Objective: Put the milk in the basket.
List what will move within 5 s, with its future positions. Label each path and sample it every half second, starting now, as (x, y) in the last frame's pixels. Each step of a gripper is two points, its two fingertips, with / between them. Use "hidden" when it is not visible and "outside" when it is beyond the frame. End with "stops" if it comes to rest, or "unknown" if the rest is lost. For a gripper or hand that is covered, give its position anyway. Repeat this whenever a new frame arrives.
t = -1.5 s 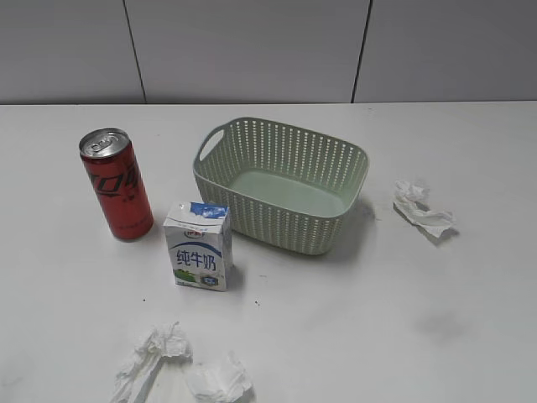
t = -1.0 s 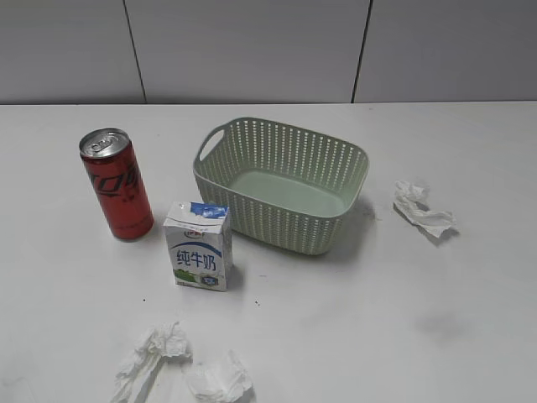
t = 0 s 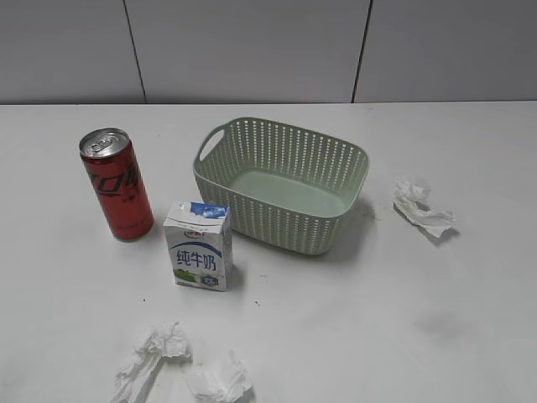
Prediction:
white and blue milk carton: (199, 246) (199, 246) (199, 246) (199, 246) (199, 246) (199, 246) (199, 246) (199, 246) (199, 246) (199, 246) (193, 233)
robot's right gripper: outside outside (526, 69)/outside (376, 79)/(434, 53) (211, 156)/(253, 107) (167, 223)/(196, 170) (171, 245)/(189, 191) (186, 237)/(202, 187) (188, 264)/(203, 218) (192, 263)/(202, 233) (184, 257)/(194, 232)

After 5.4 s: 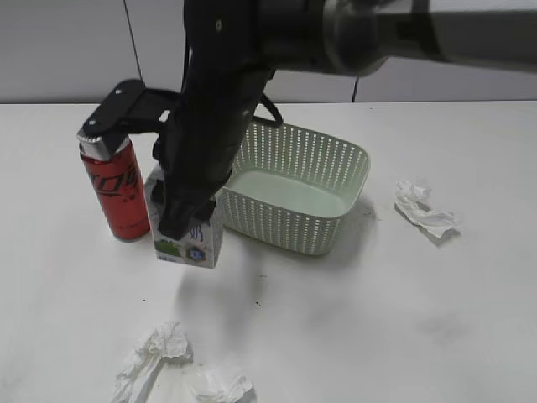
white and blue milk carton: (185, 216) (241, 90) (297, 76) (287, 143) (280, 172) stops
robot's right gripper: (177, 229)/(188, 204) (224, 104)/(239, 81) (282, 89)/(297, 72) (272, 168)/(285, 153) (269, 179)/(282, 163) (262, 183)/(286, 154) (262, 123)/(291, 92) (335, 13)/outside outside outside outside

